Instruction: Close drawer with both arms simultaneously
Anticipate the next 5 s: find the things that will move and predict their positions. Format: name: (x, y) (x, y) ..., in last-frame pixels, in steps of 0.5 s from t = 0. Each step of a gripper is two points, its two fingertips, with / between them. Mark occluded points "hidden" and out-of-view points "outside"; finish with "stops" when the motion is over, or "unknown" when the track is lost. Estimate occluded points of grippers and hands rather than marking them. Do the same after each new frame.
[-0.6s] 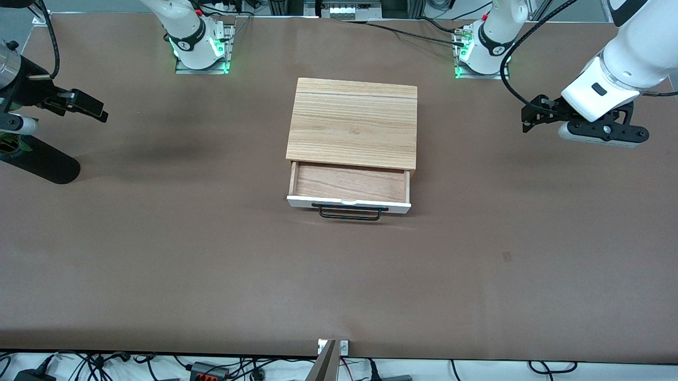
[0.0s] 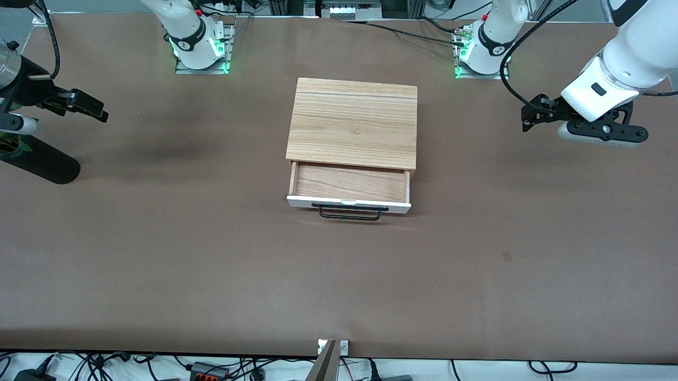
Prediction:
white-fronted wooden drawer with black handle: (350, 178) (350, 178) (350, 178) (350, 178) (350, 178) (350, 177) (350, 172) (350, 164) (351, 153) (352, 146) (352, 145)
robot's left gripper: (524, 129)/(565, 134) (514, 142)/(553, 148) (460, 176)/(494, 185) (427, 215)/(459, 220) (417, 222)/(448, 226) (398, 217)/(428, 222) (395, 209)/(424, 215) (395, 200)/(423, 206) (397, 183)/(426, 190) (396, 176)/(424, 183) (395, 187)/(425, 193)
robot's right gripper: (66, 111)/(104, 117) (70, 114)/(107, 119) (147, 158)/(182, 157) (203, 213)/(235, 214) (262, 210)/(291, 214) (263, 210)/(292, 214) (264, 208)/(294, 209) (273, 201)/(302, 201) (275, 188)/(304, 187) (278, 183)/(307, 181) (281, 182)/(310, 181)

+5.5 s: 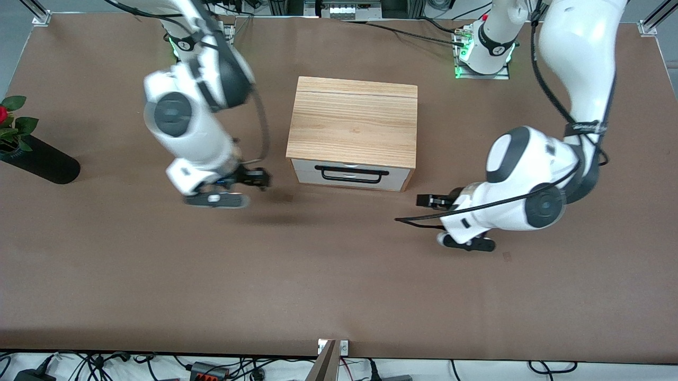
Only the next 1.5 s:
robot's left gripper: (420, 202)/(451, 206) (493, 183)/(528, 184) (539, 151)/(582, 150) (526, 137)/(568, 133)
robot's right gripper: (223, 186)/(257, 187) (121, 161)/(159, 164) (61, 146)/(99, 145) (59, 115)/(98, 114)

